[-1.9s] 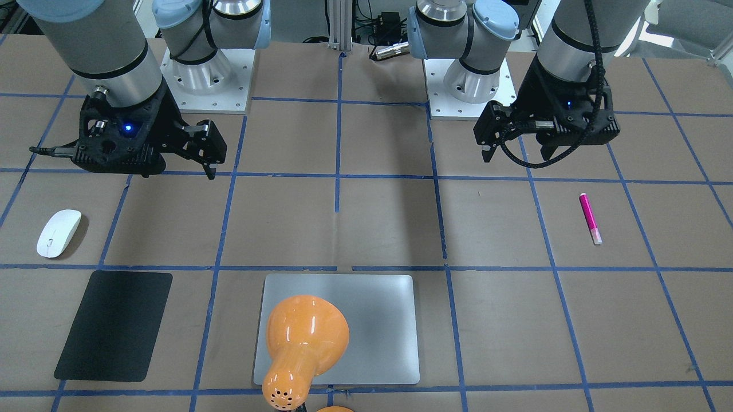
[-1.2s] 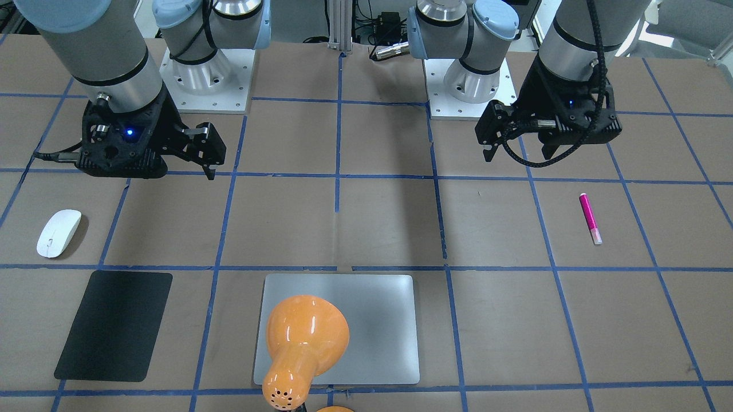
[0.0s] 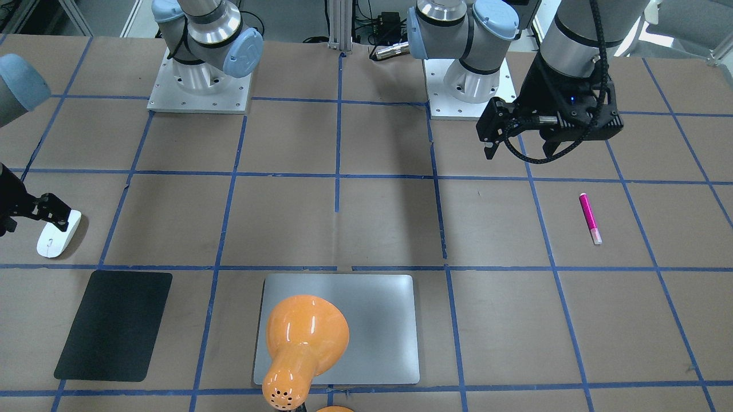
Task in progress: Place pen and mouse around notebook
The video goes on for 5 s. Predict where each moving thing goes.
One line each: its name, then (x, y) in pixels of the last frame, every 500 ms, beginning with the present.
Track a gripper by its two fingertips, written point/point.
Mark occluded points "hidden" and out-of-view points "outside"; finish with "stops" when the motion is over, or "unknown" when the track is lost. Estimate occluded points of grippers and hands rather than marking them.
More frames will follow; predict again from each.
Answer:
white computer mouse: (58, 233) (58, 233) (58, 233) (58, 233) (54, 246) (64, 272) (102, 304) (116, 316) stops
robot's right gripper: (66, 228)/(19, 228) (78, 231)/(34, 231) (82, 231)/(40, 233) (80, 233)/(45, 234) (64, 241)/(35, 241) (96, 282)/(63, 282) (128, 312)/(96, 312) (136, 316)/(101, 315) (131, 303)/(80, 303) (198, 200)/(141, 201) (216, 149)/(157, 151)

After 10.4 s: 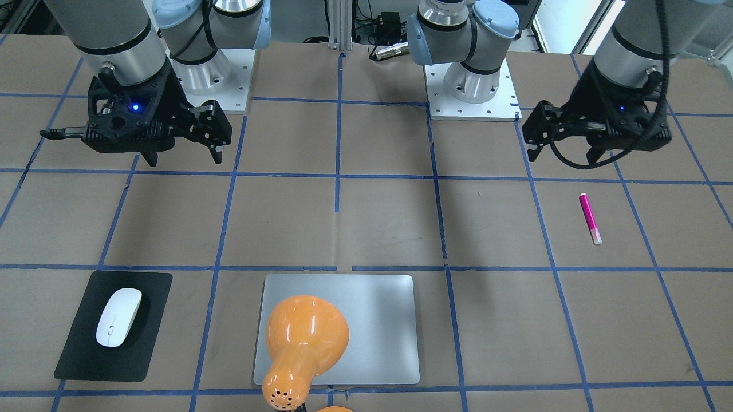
pink pen: (590, 219) (590, 219) (590, 219) (590, 219) (590, 219) (590, 219) (579, 215) (566, 211) (479, 216) (391, 221) (363, 225)
robot's left gripper: (592, 162)/(539, 159) (642, 184)/(598, 178) (620, 209)/(581, 204) (606, 214)/(571, 210) (599, 217)/(571, 213) (588, 218)/(581, 217) (587, 210)/(580, 211) (544, 211)/(539, 215) (470, 221)/(467, 227) (387, 221)/(384, 227) (344, 226)/(342, 232)

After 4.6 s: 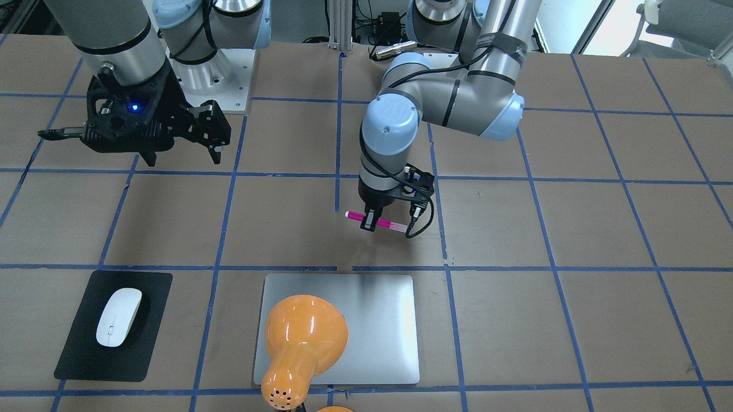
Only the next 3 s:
pink pen: (377, 222) (360, 225) (343, 229) (336, 230) stops
robot's left gripper: (376, 220)/(374, 226) (340, 227)/(338, 234) (336, 219)/(333, 232) (345, 208)/(332, 240) (394, 188)/(358, 207) (479, 171)/(429, 172) (515, 162)/(462, 158)
robot's right gripper: (217, 161)/(158, 163) (215, 161)/(156, 163) (206, 162)/(147, 163) (203, 162)/(144, 163) (204, 170)/(144, 169) (218, 169)/(159, 166) (217, 167)/(158, 164)

